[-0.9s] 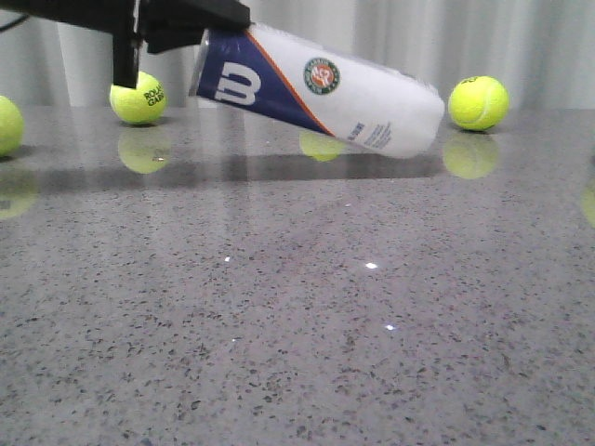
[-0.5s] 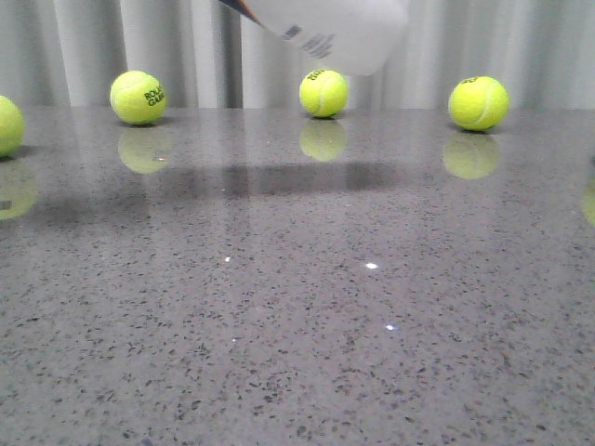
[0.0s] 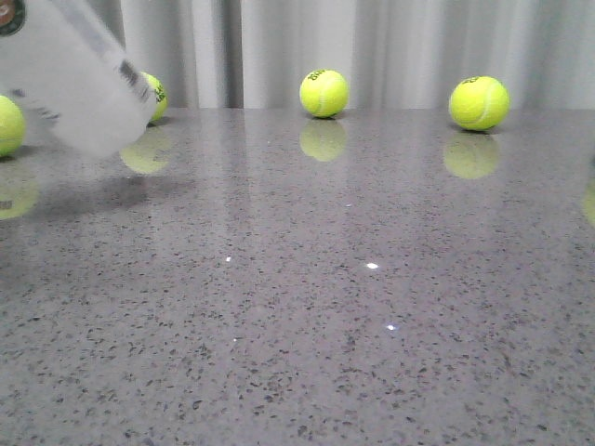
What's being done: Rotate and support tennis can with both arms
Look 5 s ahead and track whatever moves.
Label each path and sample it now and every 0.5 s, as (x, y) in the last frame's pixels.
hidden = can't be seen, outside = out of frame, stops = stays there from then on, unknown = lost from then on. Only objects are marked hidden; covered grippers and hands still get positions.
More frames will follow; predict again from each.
white and blue Wilson tennis can: (51, 46) (22, 84) (41, 81) (58, 77) (68, 74) stops

